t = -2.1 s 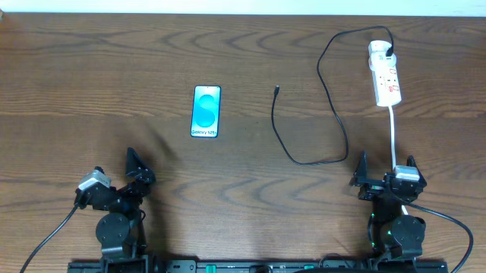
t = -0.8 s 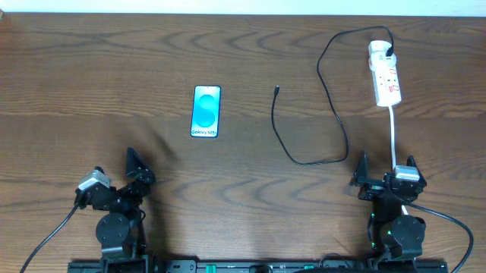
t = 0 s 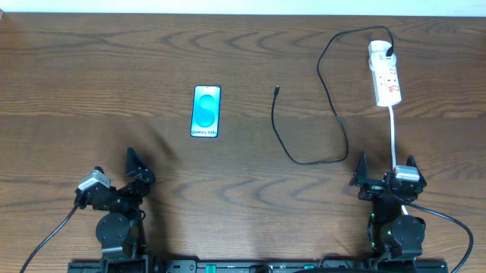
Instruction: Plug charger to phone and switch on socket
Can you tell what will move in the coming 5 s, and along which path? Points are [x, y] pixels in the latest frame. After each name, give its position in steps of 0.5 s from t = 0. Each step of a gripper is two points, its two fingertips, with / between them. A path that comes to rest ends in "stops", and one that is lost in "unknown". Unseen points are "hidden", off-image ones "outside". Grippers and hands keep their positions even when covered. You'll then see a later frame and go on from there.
robot's left gripper: [96, 166]/[129, 151] [108, 161]/[143, 152] [104, 114]/[148, 112] [120, 54]/[160, 52] [125, 55]/[163, 53] [160, 61]/[199, 65] [173, 74]/[207, 76] [183, 83]/[217, 83] [185, 93]/[217, 92] [190, 95]/[222, 95] [195, 102]/[226, 103]

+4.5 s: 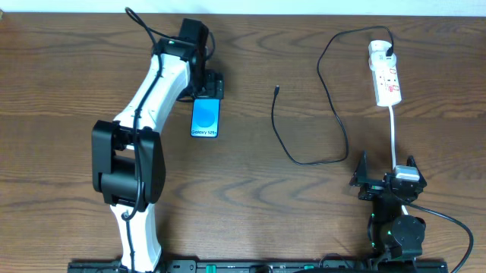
robot's left gripper: [188, 94]/[221, 94] [195, 102]/[226, 103] [195, 103]/[226, 103] [195, 104]/[226, 104] [195, 110]/[226, 111] stops

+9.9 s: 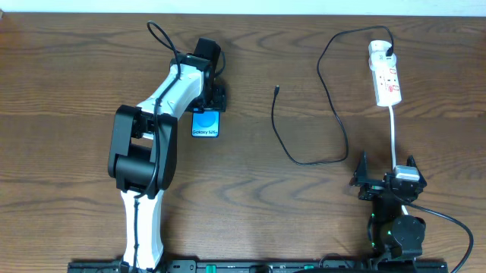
blue-screen smartphone: [207, 111] [207, 99] [207, 86] [206, 79] [205, 77] [209, 83] [213, 78] [212, 76] [203, 71] [202, 69] [202, 65]
robot's left gripper: [197, 109]/[221, 109] [196, 110]/[220, 110] [195, 82]/[221, 82] [205, 67]/[228, 58] [182, 64]/[193, 39] [206, 95]/[208, 70] [209, 91]/[211, 66] [209, 88]/[211, 62] [198, 83]/[198, 57] [200, 81]/[199, 55] [200, 77]/[199, 51]

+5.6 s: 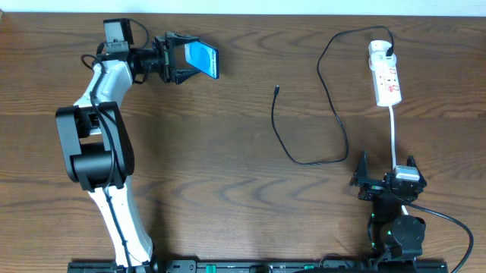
blue-screen smartphone: [201, 58] [198, 43] [195, 31] [186, 33] [177, 34] [169, 36] [169, 38] [168, 40] [169, 43] [171, 45] [180, 49]
robot's left gripper: [199, 68]/[198, 43] [196, 53]/[196, 28] [192, 38]/[194, 17] [181, 29]/[187, 8] [164, 36]/[175, 13] [160, 40]/[172, 17] [160, 43]/[172, 19] [158, 45]/[171, 22] [159, 48]/[171, 24] [164, 49]/[177, 26] [168, 55]/[182, 31]
robot's right gripper: [363, 152]/[407, 157] [363, 152]/[407, 157] [363, 152]/[407, 157] [363, 152]/[407, 157] [362, 148]/[406, 151] [348, 147]/[392, 140] [332, 122]/[371, 117] [316, 96]/[351, 87] [288, 82]/[319, 72] [255, 66]/[284, 55] [252, 73]/[276, 69]

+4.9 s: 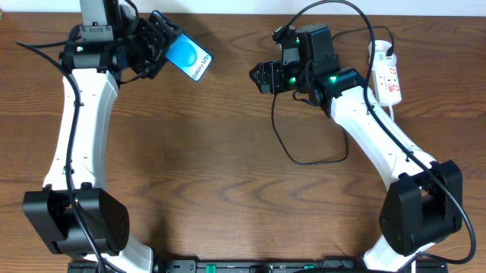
blue-screen smartphone: [180, 47] [182, 58] [184, 67] [182, 64] [183, 63] [185, 59] [193, 57] [196, 57] [203, 56] [210, 56] [217, 56]
robot's left gripper: [170, 52]/[184, 28] [171, 67]/[181, 40] [179, 78]/[185, 51] [177, 73]/[179, 45] [179, 73]/[181, 44] [181, 71]/[182, 43] [190, 69]/[192, 41] [193, 68]/[194, 40] [201, 68]/[203, 40] [207, 67]/[209, 39] [214, 68]/[216, 40]
robot's right gripper: [251, 73]/[275, 69] [253, 72]/[278, 68] [244, 73]/[269, 68] [242, 68]/[266, 62] [227, 57]/[251, 51] [220, 62]/[242, 56] [212, 68]/[233, 61] [212, 68]/[233, 62] [213, 68]/[234, 62] stops

